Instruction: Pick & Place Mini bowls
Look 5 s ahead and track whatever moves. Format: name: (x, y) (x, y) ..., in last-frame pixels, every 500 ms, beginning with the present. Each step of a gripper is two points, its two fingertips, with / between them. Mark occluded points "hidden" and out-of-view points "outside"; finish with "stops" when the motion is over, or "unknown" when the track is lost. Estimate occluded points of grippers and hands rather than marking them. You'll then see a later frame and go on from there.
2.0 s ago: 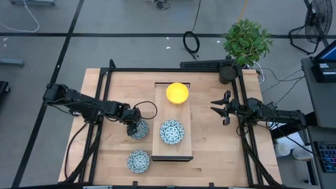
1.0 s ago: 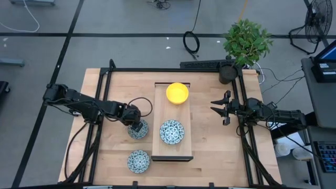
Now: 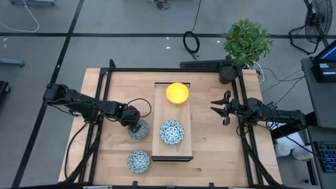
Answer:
blue-and-white patterned mini bowl: (138, 129) (138, 129) (136, 129) (137, 127) (145, 123) (164, 135) (169, 131) stops
robot's left gripper: (130, 123)/(135, 127) (130, 121)/(134, 126) (132, 123)/(133, 125) (133, 118)/(133, 118) (146, 112)/(146, 113) (168, 126)/(168, 126) (173, 120)/(173, 120) (173, 117)/(173, 121) (164, 108)/(163, 117) (140, 111)/(141, 120) (132, 127)/(133, 135)

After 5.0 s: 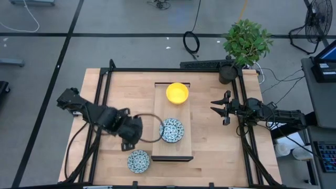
robot's left gripper: (132, 127)/(133, 135) (130, 137)/(132, 145) (133, 143)/(135, 150) (137, 146)/(138, 154) (137, 146)/(138, 153) (135, 145)/(137, 152) (135, 148)/(137, 155) (132, 147)/(135, 153) (133, 149)/(136, 155) stops

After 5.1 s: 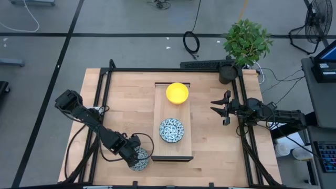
blue-and-white patterned mini bowl: (138, 159) (138, 157) (138, 156) (138, 155) (156, 129) (171, 128) stops
robot's left gripper: (134, 151)/(135, 154) (135, 153)/(136, 154) (132, 154)/(133, 154) (138, 146)/(139, 146) (155, 119)/(155, 119) (168, 120)/(168, 120) (167, 119)/(168, 121) (153, 100)/(153, 104) (129, 95)/(130, 99) (132, 108)/(131, 112) (133, 109)/(132, 113)

